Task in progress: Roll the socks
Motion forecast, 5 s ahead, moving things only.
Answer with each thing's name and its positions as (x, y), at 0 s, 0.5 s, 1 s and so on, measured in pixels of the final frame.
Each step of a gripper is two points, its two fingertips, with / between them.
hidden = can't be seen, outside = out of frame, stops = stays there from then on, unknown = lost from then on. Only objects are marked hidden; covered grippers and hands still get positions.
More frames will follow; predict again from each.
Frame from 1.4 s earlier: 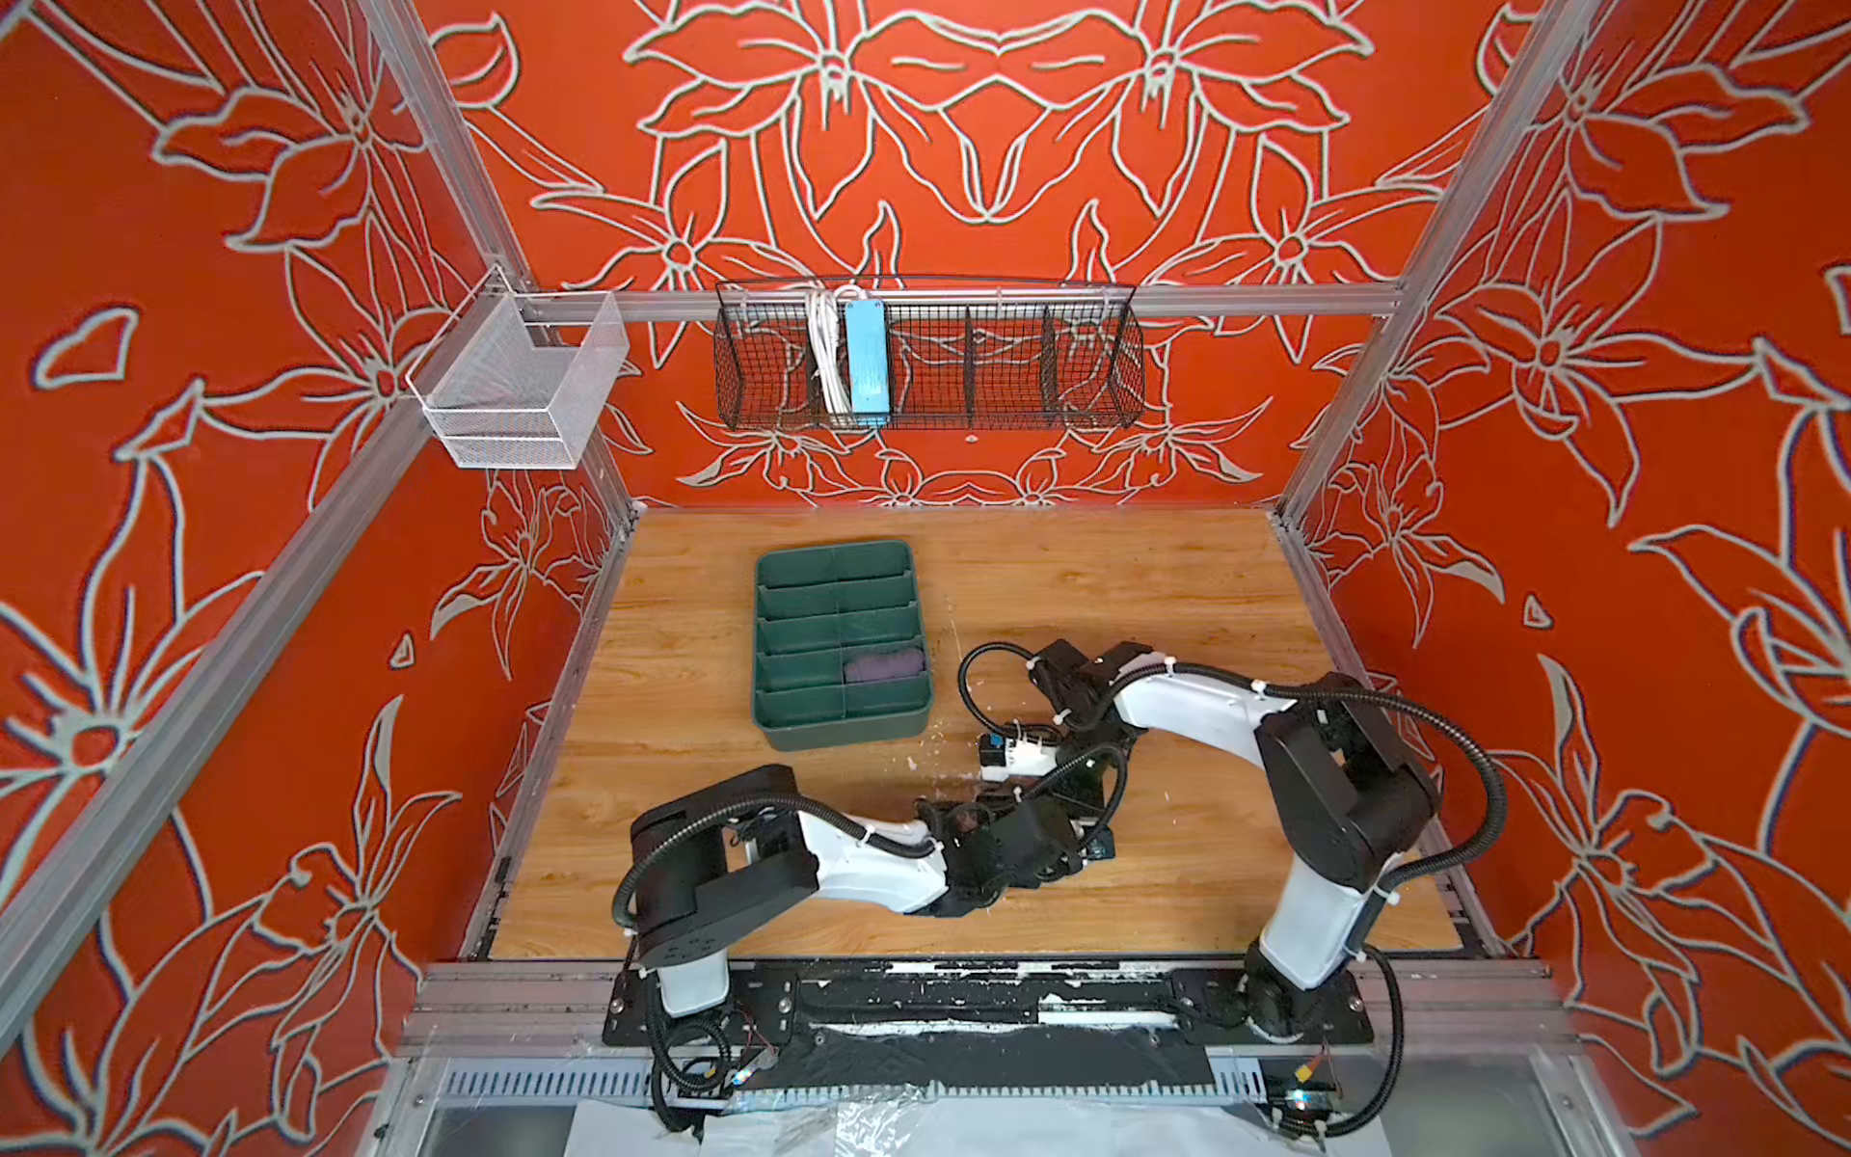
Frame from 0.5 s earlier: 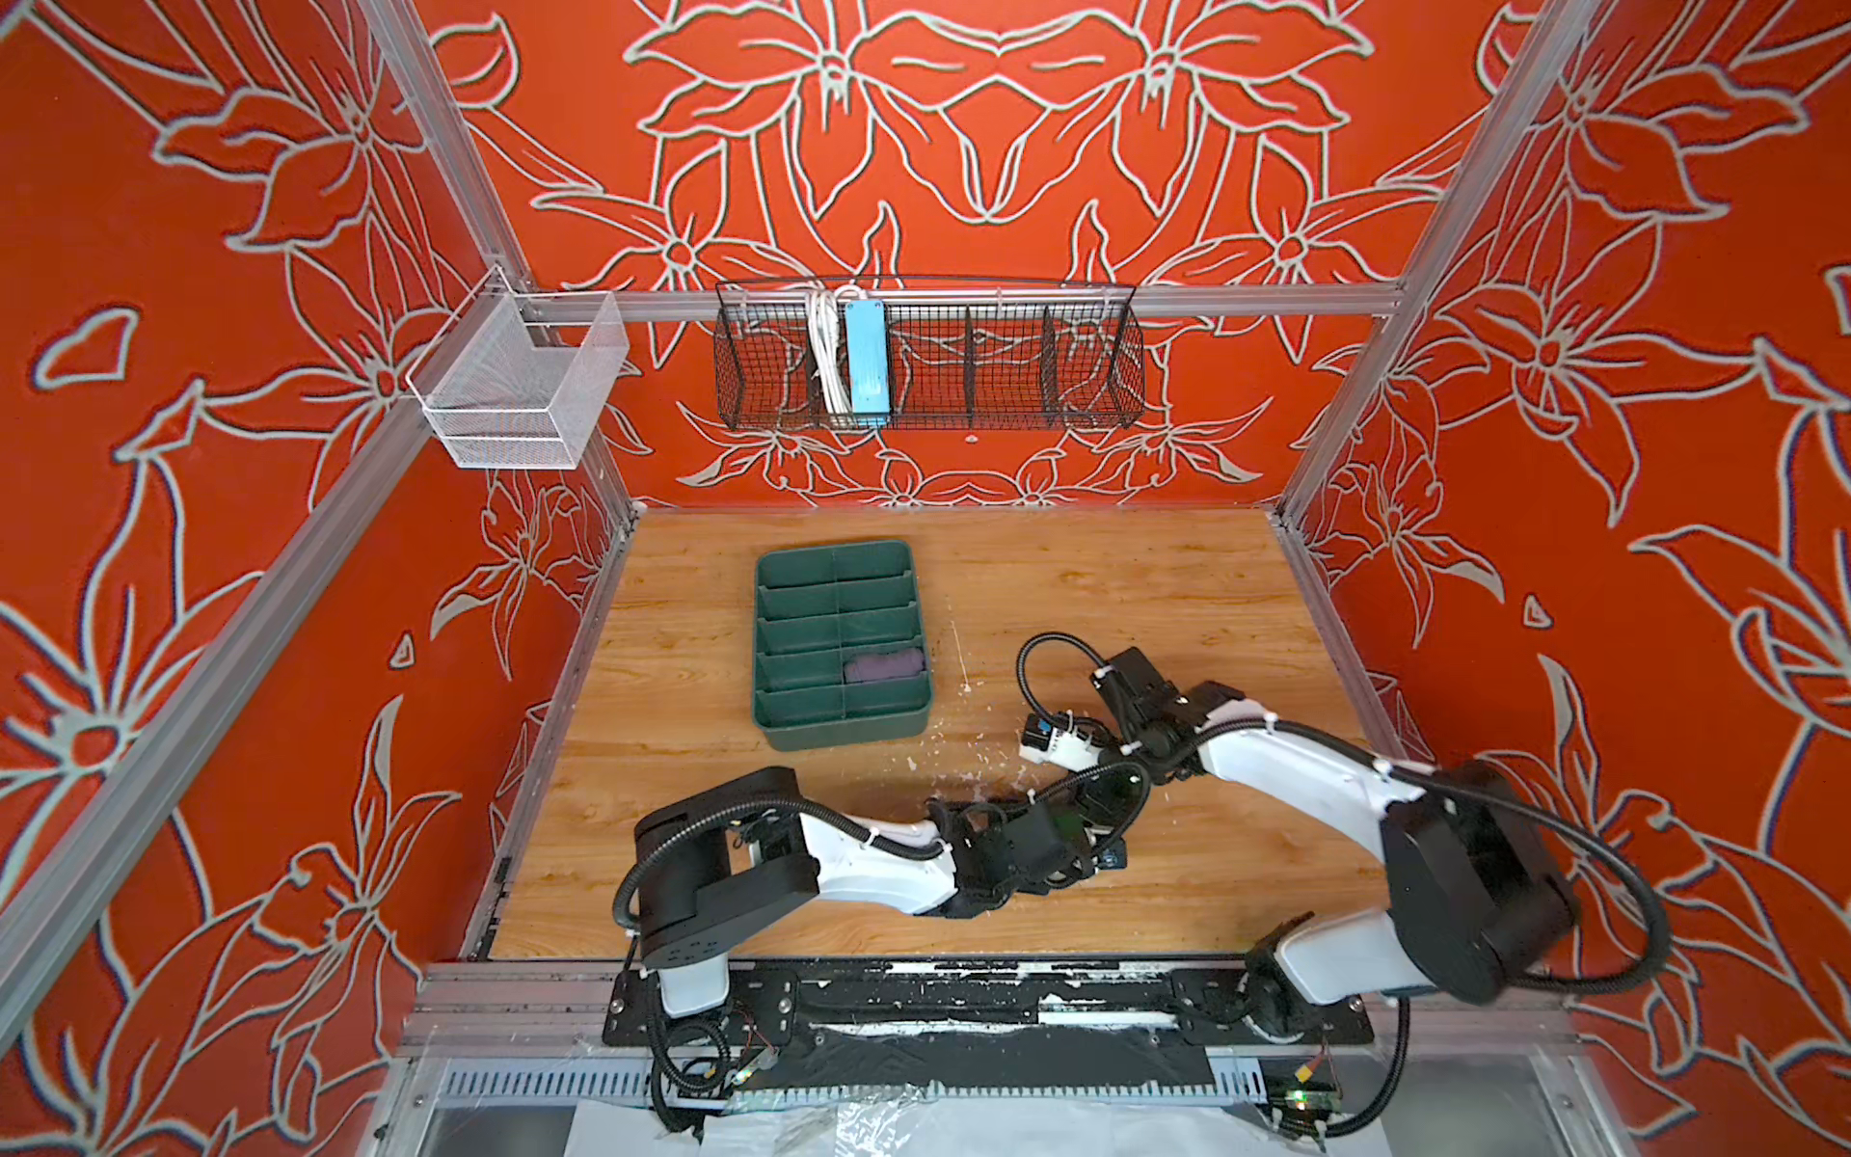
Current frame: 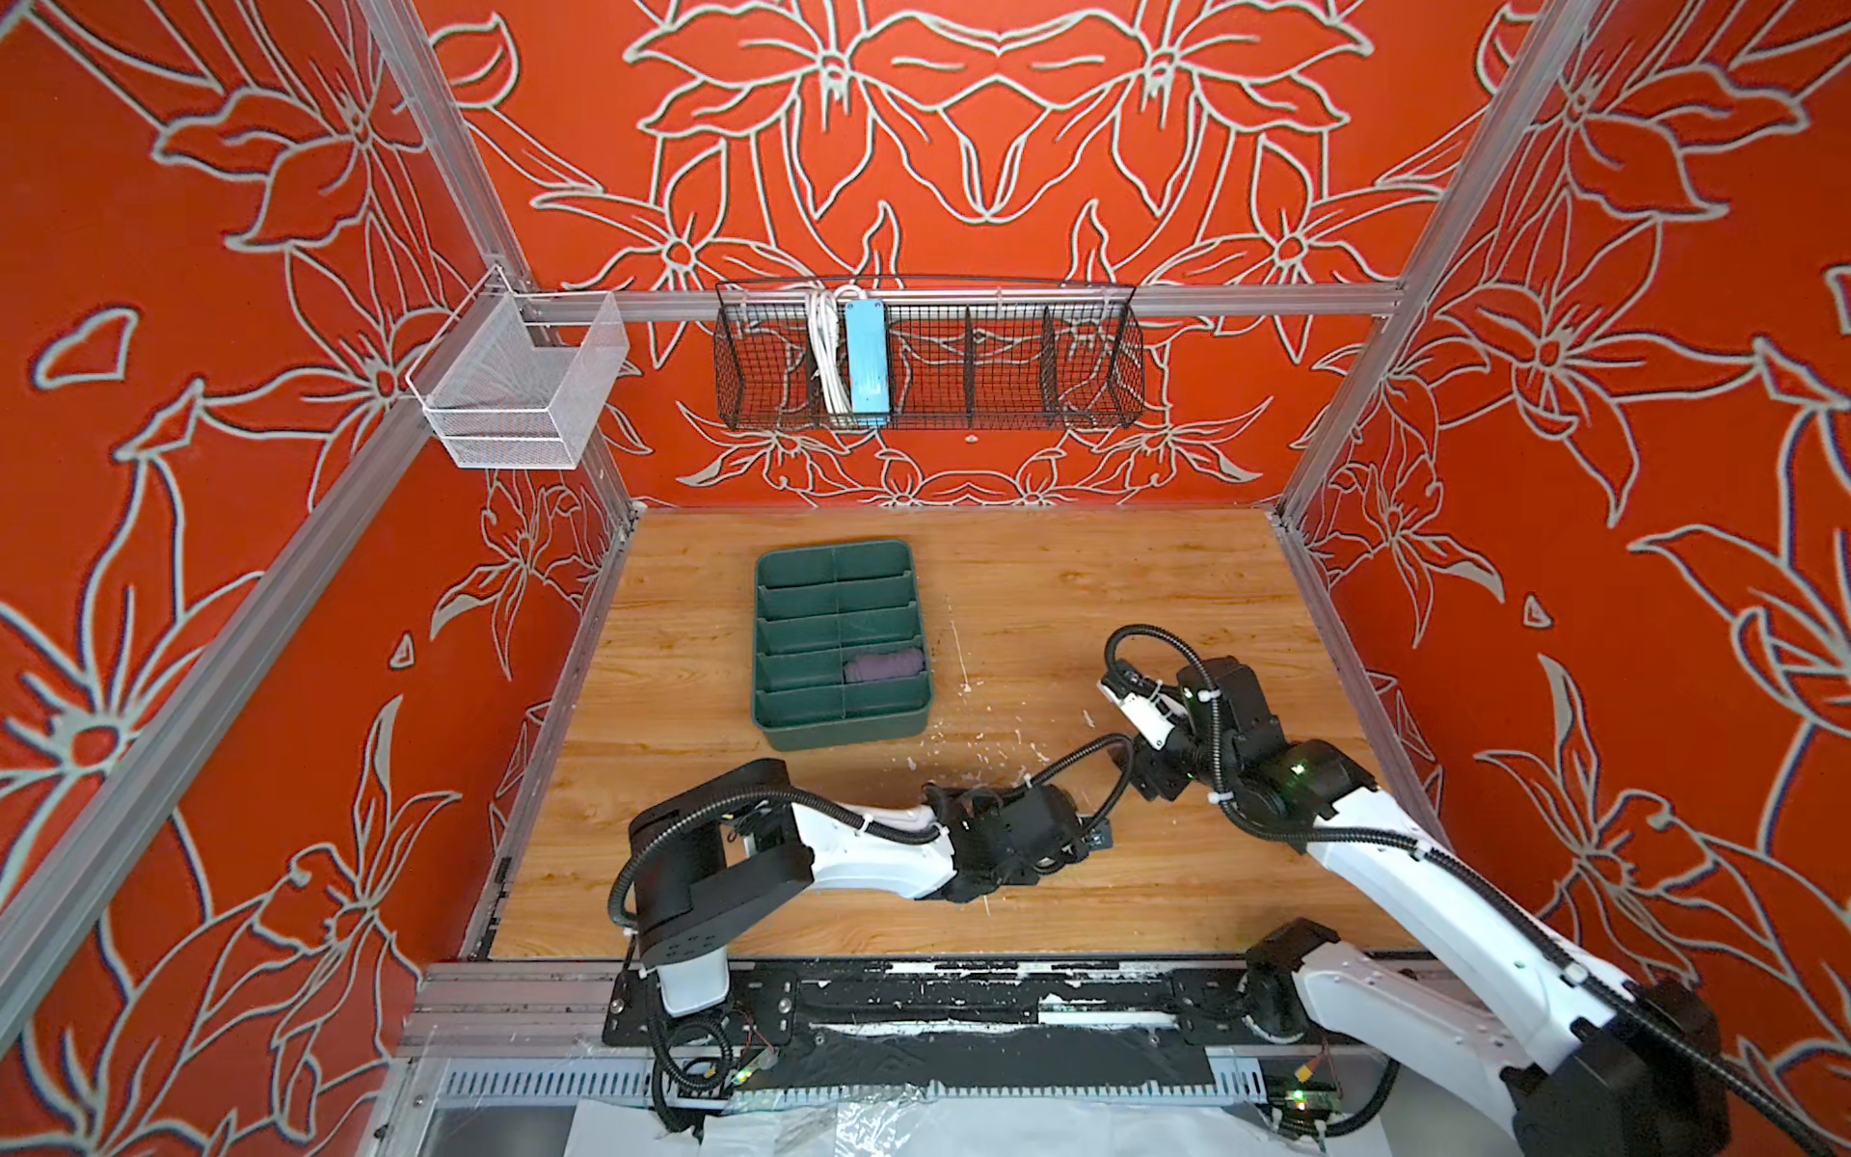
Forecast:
left gripper: (1064, 810)/(1079, 839) (1055, 809)/(1058, 831) (1045, 808)/(1036, 823) (1035, 807)/(1015, 816) (1034, 807)/(1013, 816) (1031, 810)/(1011, 819) (1021, 807)/(1001, 819) (995, 781)/(974, 804) (961, 764)/(950, 785) (1003, 798)/(987, 830) (1043, 795)/(1028, 828)
right gripper: (1125, 758)/(1151, 798) (1097, 774)/(1118, 810) (1069, 791)/(1085, 821) (1041, 807)/(1053, 833) (1029, 809)/(1041, 833) (1029, 813)/(1040, 837) (1031, 817)/(1042, 840) (1035, 821)/(1046, 844) (1035, 819)/(1052, 833) (1026, 807)/(1043, 816) (1029, 797)/(1046, 808)

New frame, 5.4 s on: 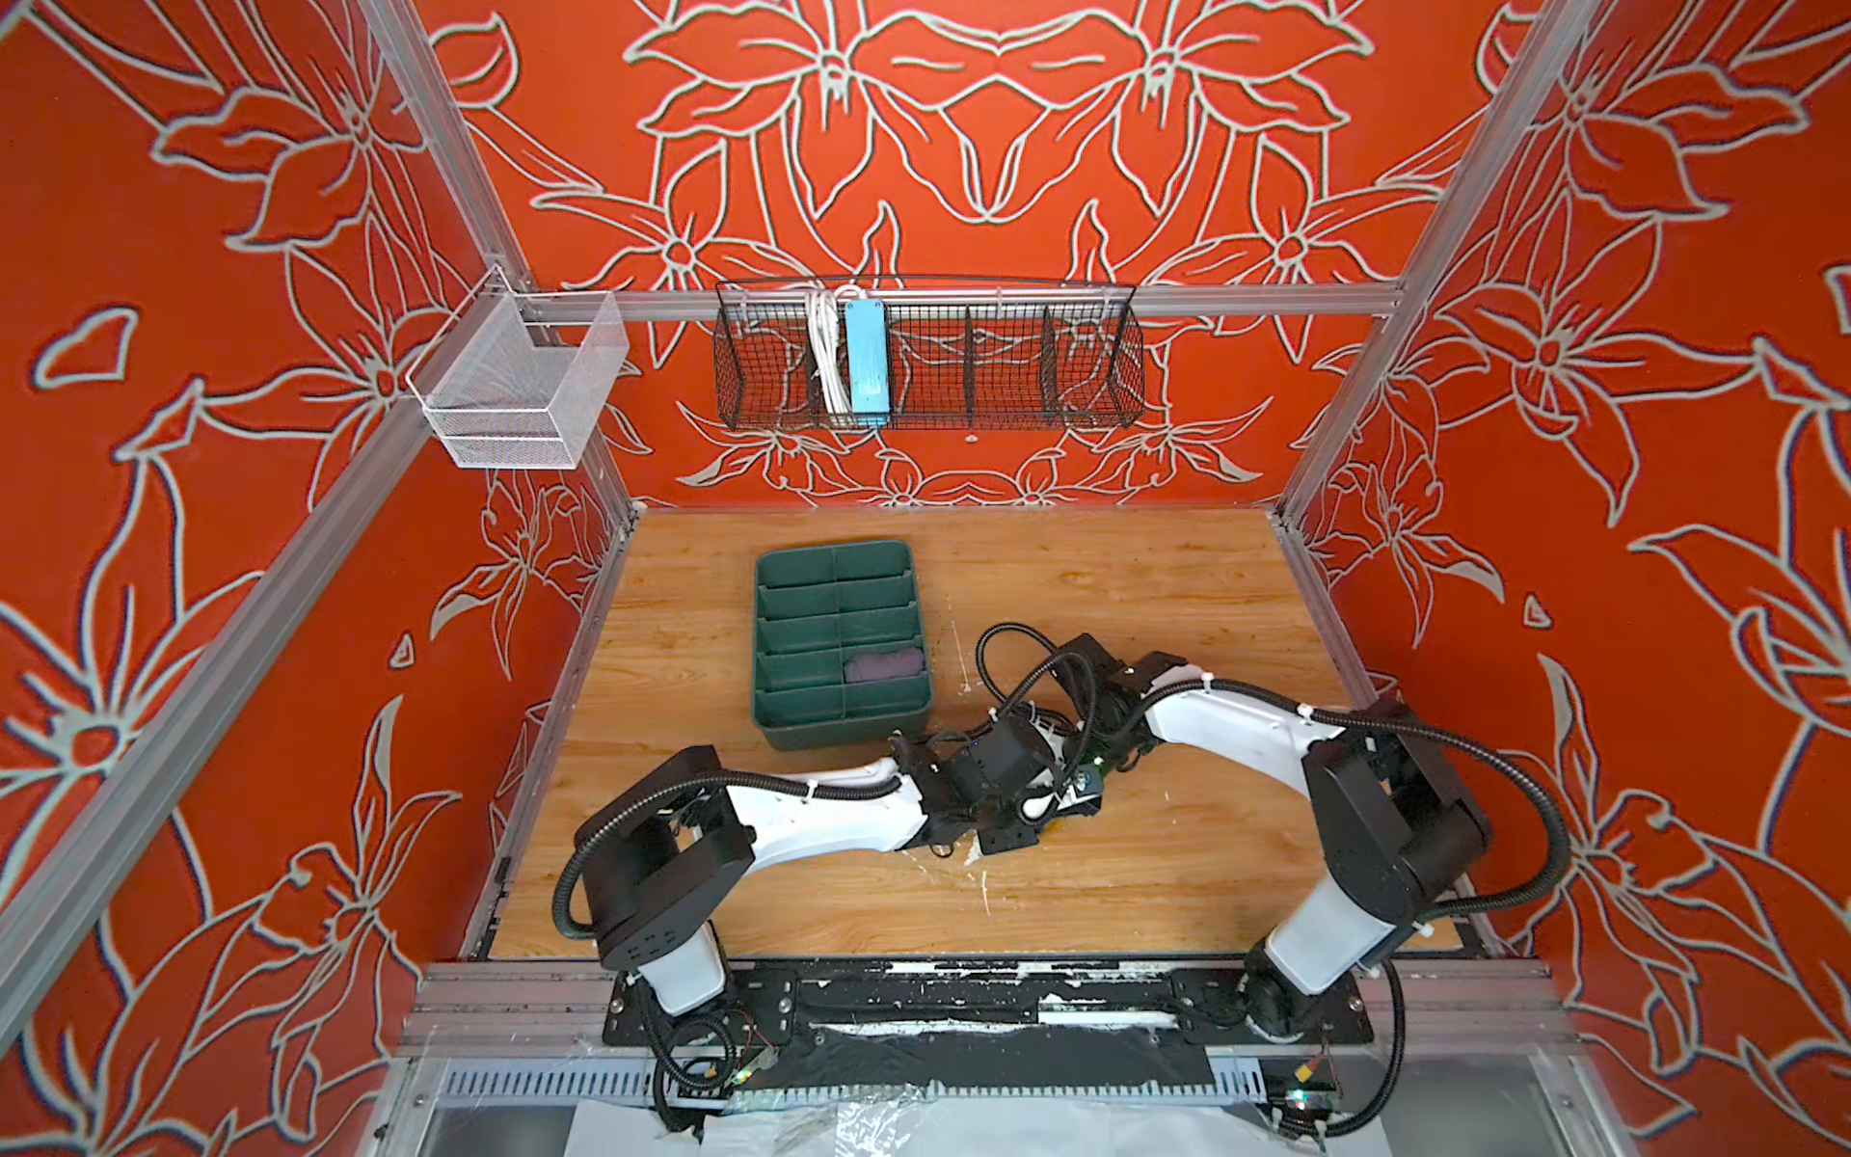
olive and yellow sock roll: hidden (1001, 717) (869, 679) (781, 661) (784, 674) hidden hidden (900, 710) (905, 714) (912, 720) (906, 683)
green divided tray: (842, 642) (842, 642) (842, 642) (842, 642) (848, 644) (880, 653) (911, 662) (937, 673) (943, 680) (943, 681) (939, 648)
purple sock roll: (885, 665) (885, 665) hidden hidden hidden hidden (963, 677) (983, 692) (986, 700) (991, 700) (984, 674)
left gripper: (1061, 787)/(1047, 819) (931, 740)/(946, 764) (815, 697)/(831, 736) (738, 668)/(756, 717) (745, 668)/(761, 718) (753, 665)/(765, 722) (761, 662)/(769, 726) (766, 659)/(773, 724) (785, 648)/(787, 711) (799, 647)/(799, 706) (801, 653)/(801, 710)
right gripper: (1035, 787)/(1053, 801) (1004, 714)/(1015, 735) (877, 675)/(887, 695) (791, 655)/(800, 675) (800, 671)/(809, 691) (840, 684)/(850, 703) (879, 697)/(891, 714) (909, 692)/(922, 708) (975, 641)/(991, 664) (1011, 633)/(1027, 650) (1007, 637)/(1023, 642)

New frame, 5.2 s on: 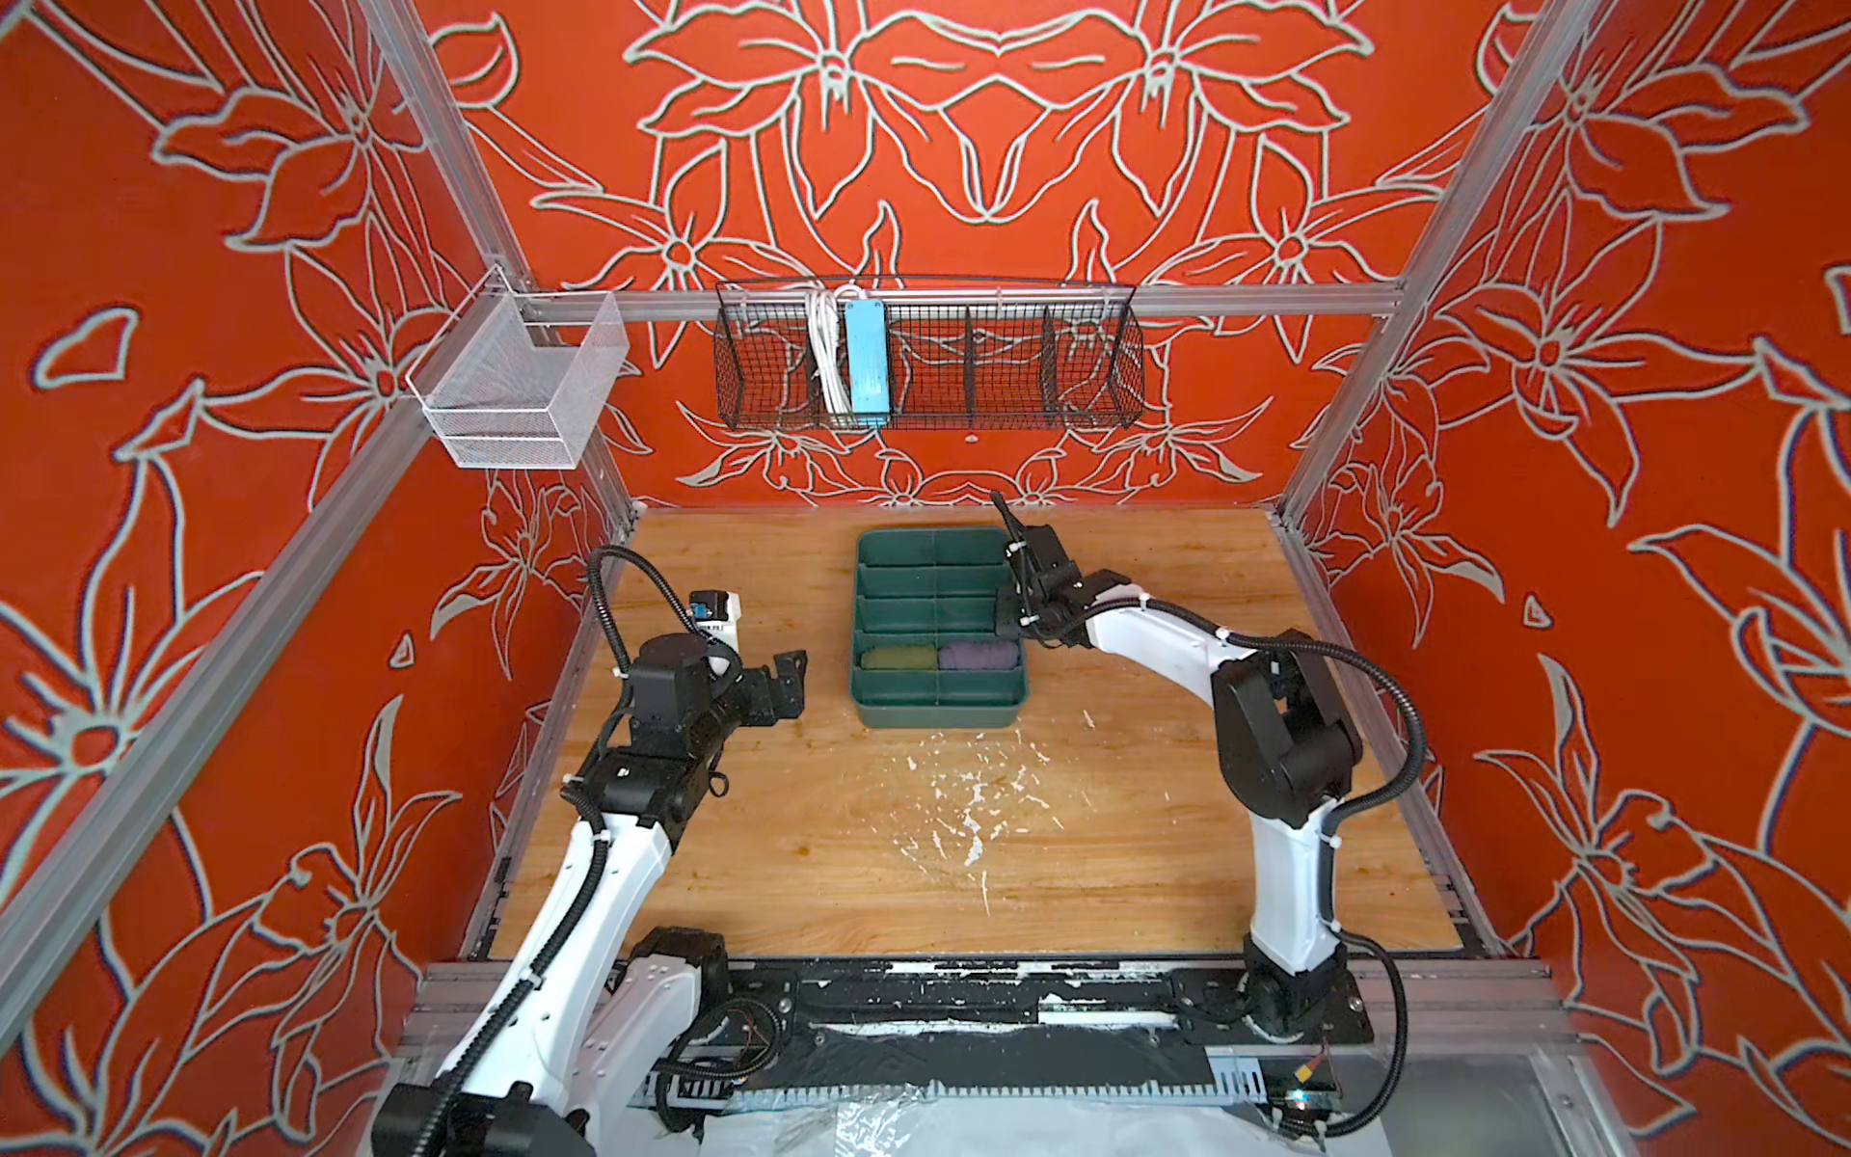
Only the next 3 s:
left gripper: (801, 654)/(801, 712) (790, 657)/(792, 712) (769, 691)/(778, 738) (786, 687)/(790, 733) stops
right gripper: (1004, 628)/(1021, 631) (1001, 607)/(1021, 610) (1131, 642)/(1142, 691) (1156, 686)/(1167, 733) (1164, 697)/(1173, 744) (1162, 687)/(1166, 735) (1160, 677)/(1160, 726)

